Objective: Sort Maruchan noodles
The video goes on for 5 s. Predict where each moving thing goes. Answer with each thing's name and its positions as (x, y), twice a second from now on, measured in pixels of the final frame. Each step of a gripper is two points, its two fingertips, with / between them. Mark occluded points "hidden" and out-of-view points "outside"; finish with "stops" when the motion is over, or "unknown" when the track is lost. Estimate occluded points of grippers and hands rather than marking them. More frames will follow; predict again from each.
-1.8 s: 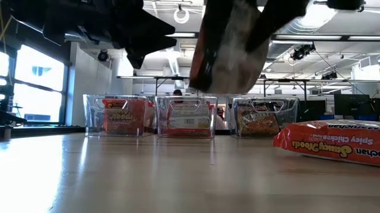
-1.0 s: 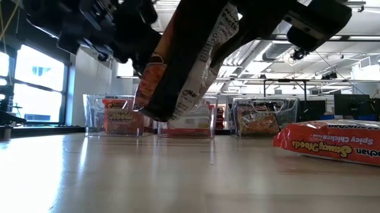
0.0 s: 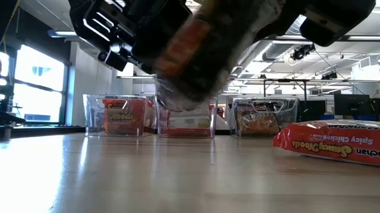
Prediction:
black Fire Noodle packet: (215, 43) (234, 78) (250, 107) (251, 109) (253, 110) (253, 111) (247, 105) (252, 71) (257, 51) (262, 89) (264, 109)
robot's left gripper: (198, 54)/(195, 52) (204, 65)/(204, 65) (216, 80)/(216, 79) (219, 81)/(219, 81) (222, 84)/(222, 84) (223, 85)/(223, 85) (222, 68)/(221, 67) (178, 34)/(177, 33) (169, 40)/(169, 39) (170, 40)/(169, 39) (171, 43)/(171, 42)
robot's right gripper: (218, 61)/(197, 48) (239, 57)/(216, 43) (276, 51)/(270, 51) (278, 56)/(276, 76) (262, 50)/(264, 93) (221, 72)/(230, 113) (225, 86)/(227, 99) (240, 53)/(240, 62) (250, 44)/(249, 46) (260, 89)/(258, 89) (264, 107)/(262, 107)

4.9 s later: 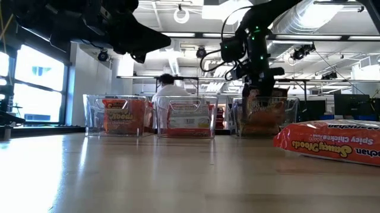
black Fire Noodle packet: (264, 108) (263, 111) (262, 115) (262, 117) stops
orange Saucy Noods packet: (337, 141) (337, 141) (337, 141) (337, 141) (337, 141) (337, 141) (337, 141) (335, 142) (321, 143) (293, 142) (290, 140)
robot's left gripper: (171, 42)/(170, 41) (171, 44)/(171, 42) (171, 43)/(171, 42) (172, 43)/(171, 42) (171, 44)/(171, 43) (170, 48)/(169, 47) (170, 47)/(169, 46) (220, 69)/(220, 67) (212, 79)/(212, 73) (203, 91)/(204, 83) (196, 127)/(199, 128)
robot's right gripper: (265, 105)/(262, 105) (264, 117)/(262, 117) (256, 118)/(254, 117) (256, 118)/(252, 115) (247, 108)/(243, 104) (247, 72)/(245, 72) (341, 86)/(339, 87) outside outside (341, 159)/(341, 159) (319, 165)/(319, 165)

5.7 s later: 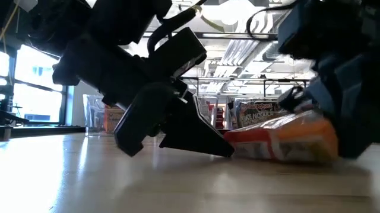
orange Saucy Noods packet: (286, 138) (279, 132) (264, 119) (254, 114) (245, 112) (241, 111) (241, 111) (230, 104) (196, 101) (175, 100) (171, 99)
robot's left gripper: (230, 155)/(231, 157) (213, 111)/(213, 111) (206, 75)/(206, 75) (204, 74)/(204, 74) (202, 74)/(202, 74) (201, 72)/(201, 72) (199, 70)/(202, 72) (181, 41)/(184, 38) (186, 27)/(187, 11) (183, 17)/outside (189, 58)/(189, 40)
robot's right gripper: (333, 157)/(333, 157) (326, 85)/(326, 85) (308, 83)/(294, 98) (303, 75)/(279, 101) (286, 73)/(263, 101) (280, 86)/(261, 109) (273, 81)/(259, 97) (272, 74)/(260, 85) (231, 90)/(222, 95) (215, 81)/(206, 86) (207, 80)/(200, 84)

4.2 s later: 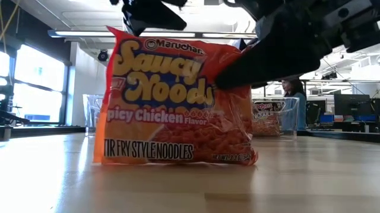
orange Saucy Noods packet: (176, 100) (173, 100) (170, 99) (168, 98) (171, 97) (156, 78) (124, 43) (114, 50) (114, 70) (121, 85) (123, 104)
robot's left gripper: (186, 26)/(186, 5) (185, 37)/(183, 12) (193, 69)/(193, 52) (185, 74)/(182, 56) (181, 89)/(174, 77) (164, 73)/(158, 69) (130, 40)/(125, 37) (120, 43)/(117, 42) (119, 66)/(116, 67) (124, 81)/(122, 82) (126, 97)/(125, 98)
robot's right gripper: (220, 86)/(211, 90) (209, 77)/(201, 82) (206, 79)/(199, 83) (202, 79)/(196, 83) (201, 76)/(195, 81) (205, 52)/(194, 63) (259, 39)/(248, 44) (269, 57)/(257, 60) stops

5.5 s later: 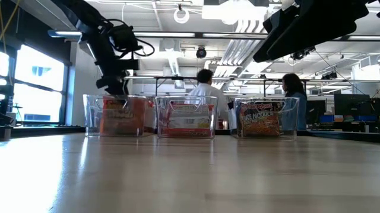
robot's left gripper: (130, 103)/(128, 105) (130, 100)/(128, 103) (127, 76)/(128, 78) (134, 50)/(134, 50) (134, 51)/(134, 51) (125, 41)/(125, 41) (115, 50)/(115, 50) (102, 48)/(102, 48) (103, 52)/(102, 52) (105, 57)/(104, 57) (107, 76)/(107, 76)
robot's right gripper: (268, 55)/(256, 58) (268, 55)/(257, 58) (271, 56)/(258, 58) (245, 86)/(244, 86) (277, 61)/(277, 61) (302, 39)/(302, 39) (313, 29)/(313, 29) (305, 33)/(305, 33) (294, 46)/(294, 46) (291, 56)/(291, 56) (290, 64)/(290, 64)

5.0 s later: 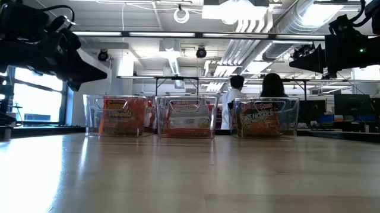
robot's left gripper: (107, 76)/(107, 76) (110, 73)/(110, 73) (105, 62)/(105, 62) (106, 70)/(106, 70) stops
robot's right gripper: (290, 64)/(290, 64) (290, 61)/(290, 61) (290, 56)/(290, 56) (290, 61)/(290, 61) stops

